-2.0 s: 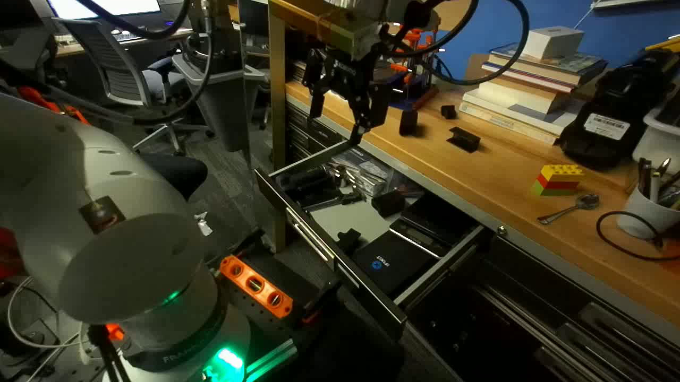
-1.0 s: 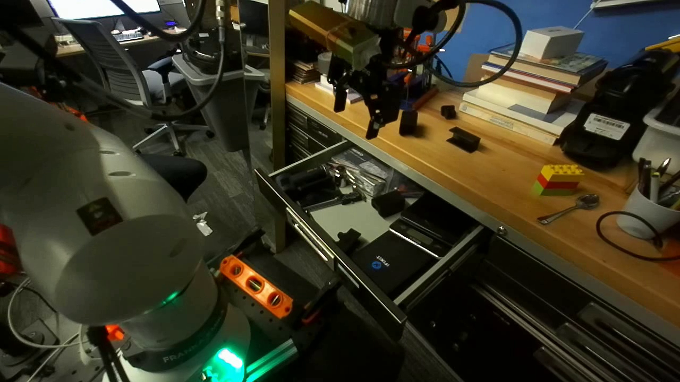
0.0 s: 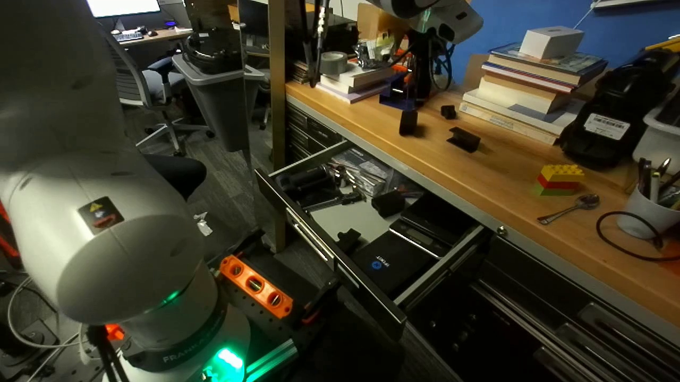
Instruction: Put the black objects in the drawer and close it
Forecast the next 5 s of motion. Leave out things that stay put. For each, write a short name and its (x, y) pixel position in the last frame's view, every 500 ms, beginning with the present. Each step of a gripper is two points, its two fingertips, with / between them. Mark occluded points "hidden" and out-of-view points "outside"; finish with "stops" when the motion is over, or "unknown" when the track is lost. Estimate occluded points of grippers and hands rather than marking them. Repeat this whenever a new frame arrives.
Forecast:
long black bracket: (463, 139) (463, 139) (463, 139) (463, 139) (463, 139) (462, 139) (457, 138) (454, 139) (452, 141) (437, 158) (404, 185)
gripper: (419, 105)/(417, 81) (454, 108)/(462, 84) (478, 128)/(494, 105) (463, 144)/(481, 125) (458, 151)/(477, 135) (458, 153)/(477, 136) (449, 150)/(465, 134) (453, 149)/(460, 141) (452, 149)/(452, 147) (437, 169)/(436, 167) (400, 195)/(399, 193)

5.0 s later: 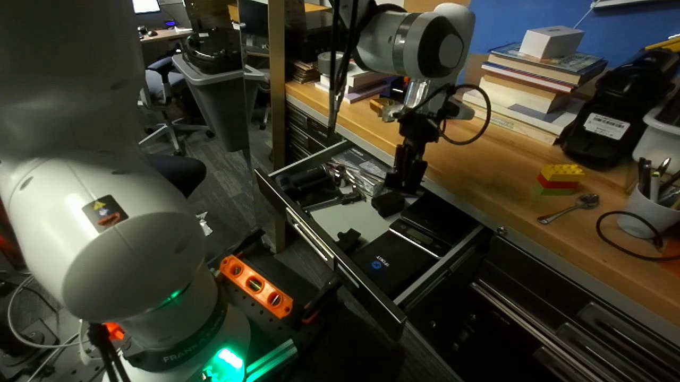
long black bracket: (404, 185) (383, 198) (362, 211) (364, 213) (368, 220) stops
gripper: (400, 195)/(399, 193) (366, 217)/(363, 213) (358, 218)/(354, 215) (357, 214)/(353, 211) (361, 224)/(356, 221) (364, 220)/(360, 217) (366, 220)/(357, 214) (379, 223)/(356, 205) (380, 195)/(355, 174) (376, 146)/(351, 127) (381, 126)/(362, 108)

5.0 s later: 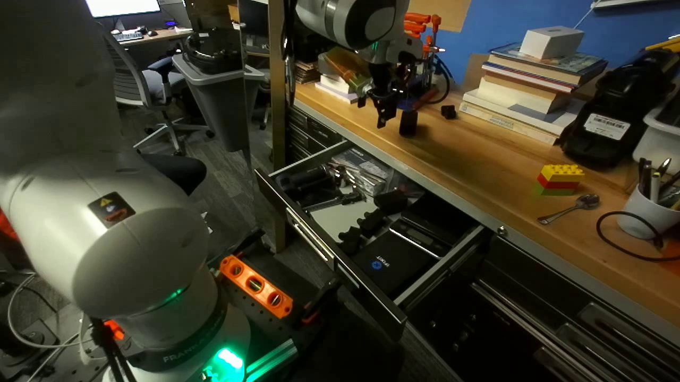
black rectangular block: (408, 123) (408, 123) (408, 123) (408, 123) (408, 123) (410, 124) (412, 124) (412, 123) (406, 119) (400, 127) (382, 148)
gripper: (381, 126)/(362, 108) (389, 126)/(377, 104) (396, 122)/(387, 99) (406, 118)/(389, 101) (413, 107)/(389, 100) (426, 127)/(397, 124) (435, 131)/(404, 131) (427, 128)/(397, 129) (415, 128)/(398, 129) (410, 138)/(393, 137) (392, 160)/(375, 155)

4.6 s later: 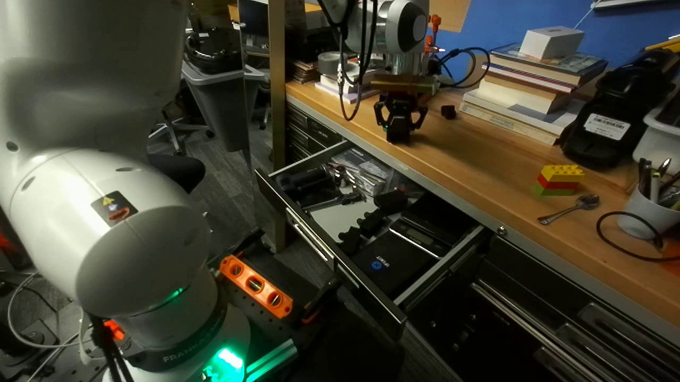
black rectangular block: (398, 129) (378, 152) (357, 175) (343, 192) (345, 199) (348, 207) stops
gripper: (407, 142)/(390, 140) (386, 165)/(370, 159) (359, 193)/(344, 183) (339, 206)/(326, 195) (346, 210)/(334, 199) (349, 219)/(338, 209) (361, 214)/(344, 198) (376, 190)/(354, 173) (380, 146)/(356, 132) (405, 114)/(384, 100) (433, 119)/(416, 103)

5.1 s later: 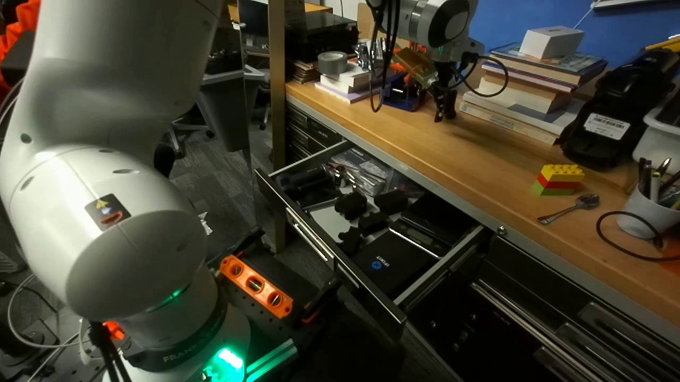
small black clip: (448, 111) (448, 111) (448, 111) (448, 111) (450, 111) (452, 113) (457, 120) (453, 128) (444, 134) (437, 131) (425, 136)
gripper: (438, 121)/(422, 105) (448, 122)/(434, 105) (453, 121)/(442, 105) (452, 123)/(443, 106) (454, 123)/(448, 114) (453, 121)/(450, 116) (460, 127)/(456, 123) (460, 138)/(454, 133) (446, 144)/(440, 138) (440, 141)/(433, 136) (431, 145)/(425, 139)

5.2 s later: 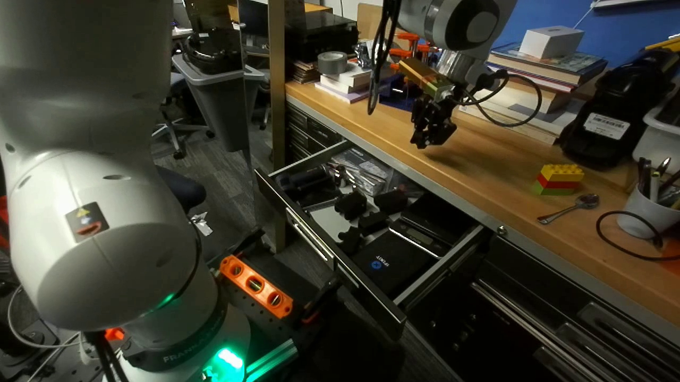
small black clip: (419, 140) (361, 169) (314, 187) (299, 192) (307, 196) (315, 206) (323, 215) (327, 221) stops
gripper: (421, 151)/(415, 145) (369, 174)/(364, 167) (305, 205)/(301, 197) (301, 197)/(298, 191) (320, 198)/(317, 191) (327, 217)/(325, 209) (327, 222)/(325, 212) (329, 222)/(326, 199) (325, 209)/(329, 188) (309, 209)/(326, 193) (294, 221)/(318, 208)

